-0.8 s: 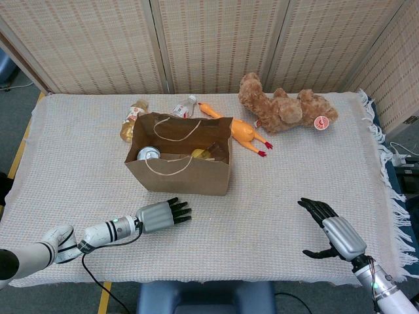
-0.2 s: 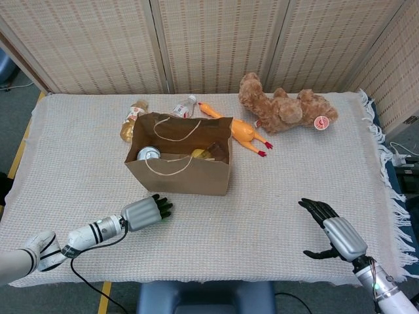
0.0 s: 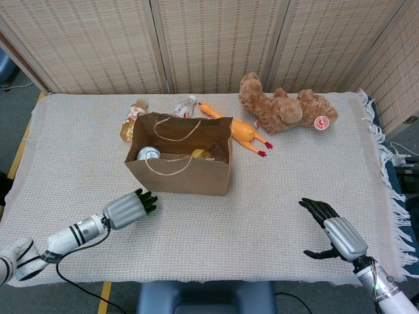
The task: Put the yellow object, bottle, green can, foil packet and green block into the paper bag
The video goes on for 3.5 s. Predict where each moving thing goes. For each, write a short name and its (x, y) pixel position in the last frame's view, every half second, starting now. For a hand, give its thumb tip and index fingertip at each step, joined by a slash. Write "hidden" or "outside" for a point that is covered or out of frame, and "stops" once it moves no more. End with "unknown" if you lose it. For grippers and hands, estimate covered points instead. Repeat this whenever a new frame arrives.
green block: (144, 207) (94, 164) (90, 131) (150, 123) (171, 147) (173, 158) stops
left robot hand: (142, 216)/(156, 207) (99, 173)/(103, 154) (100, 140)/(97, 114) (161, 132)/(159, 105) (176, 148)/(176, 116) (151, 144)/(150, 107) (92, 149)/(93, 116) (65, 224)/(63, 190)

